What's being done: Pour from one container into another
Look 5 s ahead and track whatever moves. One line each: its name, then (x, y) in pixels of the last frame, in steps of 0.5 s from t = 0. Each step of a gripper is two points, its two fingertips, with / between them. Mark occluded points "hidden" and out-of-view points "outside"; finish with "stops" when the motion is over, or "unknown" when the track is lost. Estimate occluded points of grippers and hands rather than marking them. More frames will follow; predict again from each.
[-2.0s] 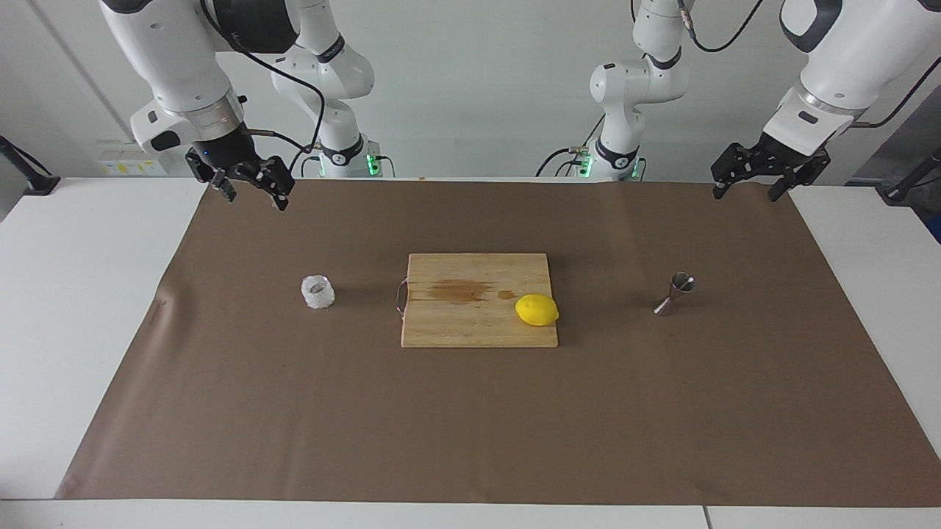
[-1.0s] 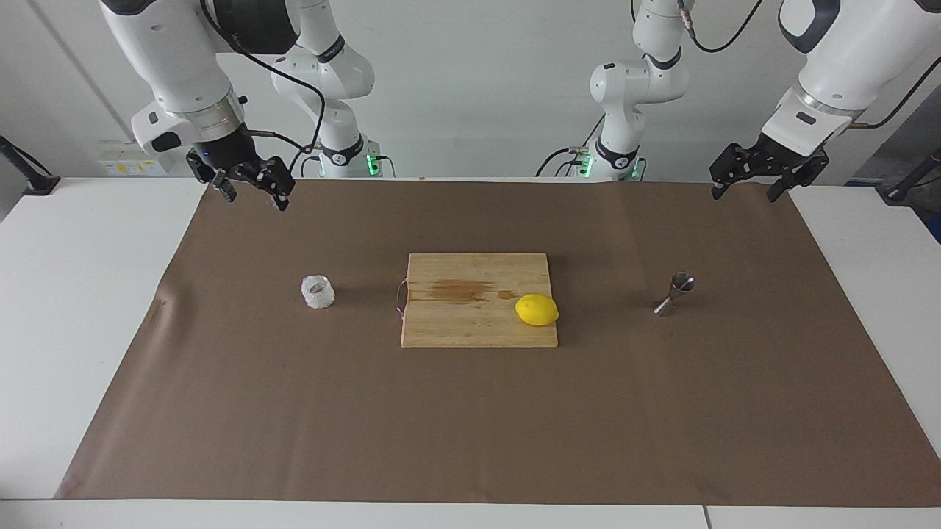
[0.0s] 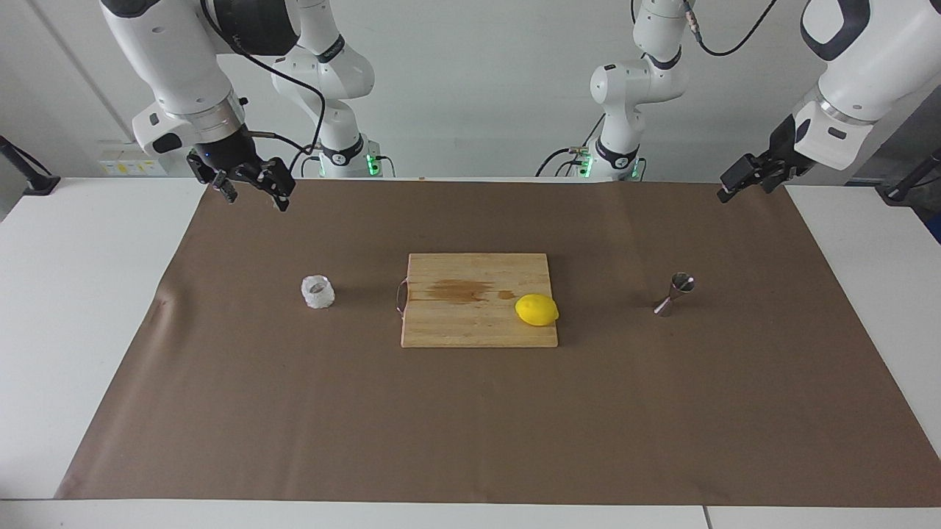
right gripper: (722, 201)/(765, 193) (736, 221)/(754, 205) (751, 263)/(760, 233) (739, 290)/(733, 254) (726, 304)/(714, 267) (719, 305)/(707, 269) (718, 309)/(705, 271) (701, 316)/(692, 276) (693, 310)/(683, 270) (685, 305)/(676, 265) (680, 303)/(672, 264)

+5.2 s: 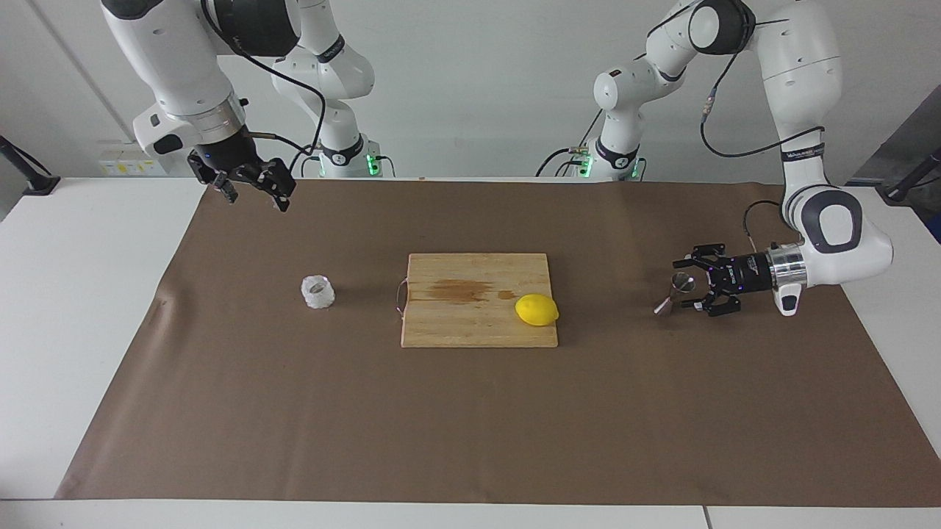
metal jigger: (673, 294) (673, 294) (673, 294) (673, 293) (673, 292) (674, 293) (671, 292) (623, 277) (560, 267) (505, 263) (473, 267)
right gripper: (681, 303)/(672, 263) (680, 301)/(672, 263) (676, 298)/(670, 265) (673, 294)/(669, 267) (672, 291)/(669, 269) (674, 292)/(671, 269) (671, 293)/(666, 269) (625, 279)/(623, 254) (559, 268)/(557, 243) (500, 264)/(498, 240) (466, 269)/(465, 246)

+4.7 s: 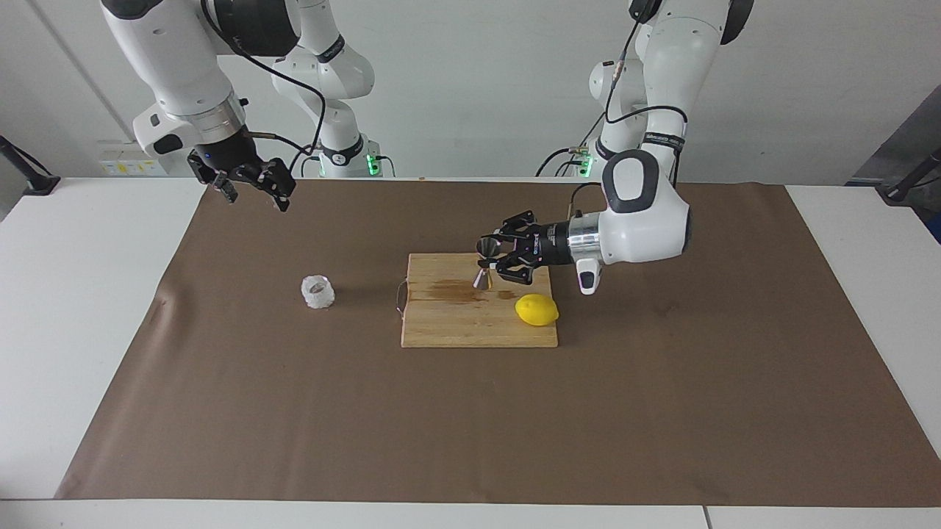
metal jigger: (485, 263) (469, 270) stops
right gripper: (479, 264)/(478, 240) (461, 271)/(460, 249) (460, 273)/(460, 251) (459, 275)/(459, 254) (459, 278)/(460, 251) (473, 281)/(486, 242) (500, 278)/(520, 241) (527, 285)/(550, 251) (581, 300)/(596, 283) (630, 303)/(641, 296) (653, 299)/(662, 298)

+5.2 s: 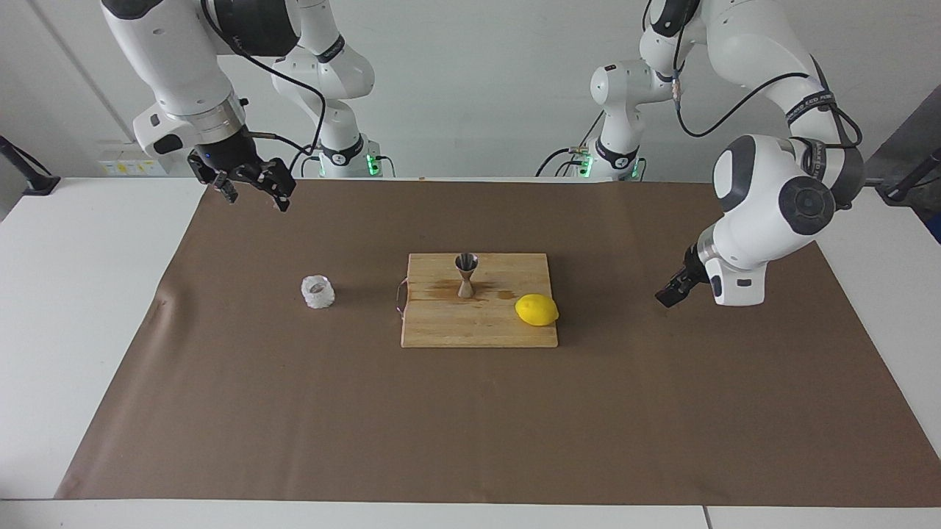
small translucent white cup: (318, 291) (318, 291) (318, 291) (318, 291) (318, 291) (318, 291) (318, 291) (318, 291) (318, 291) (327, 290) (344, 288)
left gripper: (232, 203)/(284, 212) (239, 238)/(292, 223) (248, 264)/(293, 238) (258, 288)/(292, 253) (275, 294)/(303, 257) (304, 302)/(314, 264) (309, 304)/(319, 267) (315, 310)/(325, 275) (319, 308)/(326, 277) (330, 306)/(333, 278) (346, 305)/(350, 277)
right gripper: (657, 298)/(666, 298) (695, 282)/(702, 273) (709, 255)/(738, 248) (719, 226)/(772, 223) (716, 225)/(769, 222) (725, 200)/(782, 200) (728, 202)/(785, 202) (728, 207)/(784, 207) (727, 209)/(783, 209) (731, 198)/(787, 199) (736, 185)/(792, 187)

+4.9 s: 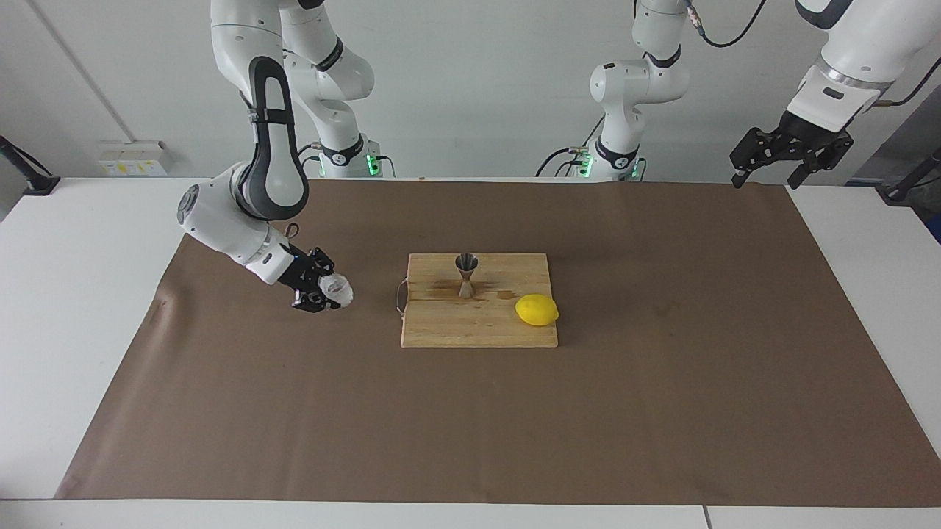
small translucent white cup: (335, 289) (371, 285) (406, 281) (430, 275) (438, 270) (442, 260) stops
left gripper: (338, 306)/(341, 278) (370, 303)/(376, 276) (402, 300)/(411, 273) (421, 292)/(431, 269) (429, 288)/(437, 264) (435, 278)/(442, 254) (437, 275)/(445, 252) stops

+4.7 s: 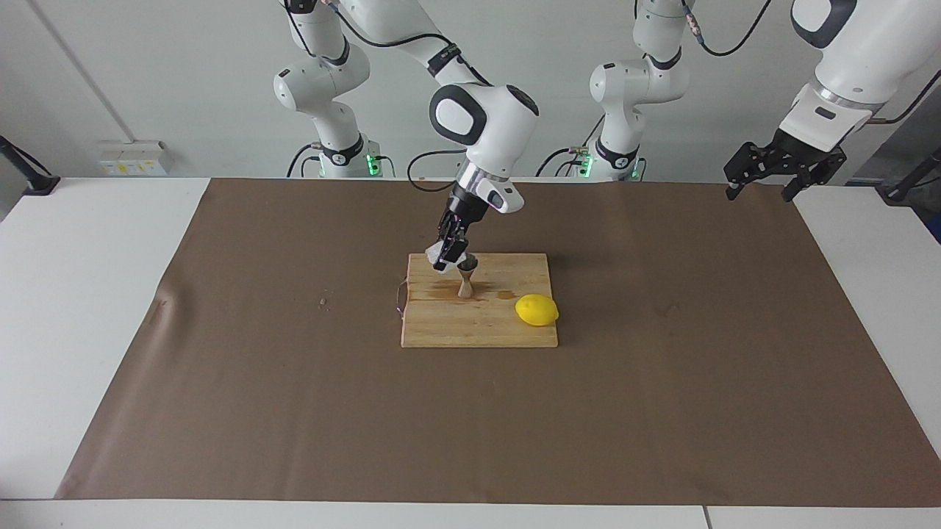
small translucent white cup: (445, 256) (445, 253) (445, 251) (445, 250) (443, 248) (441, 248) (437, 252) (414, 266) (389, 279) (360, 281) (332, 282)
left gripper: (438, 270)/(445, 248) (439, 268)/(446, 246) (440, 266)/(447, 244) (438, 265)/(446, 243) (435, 262)/(443, 241) (431, 263)/(440, 241) (427, 269)/(435, 245) (404, 283)/(414, 258) (380, 298)/(392, 272) (354, 298)/(364, 272) (330, 299)/(337, 272)

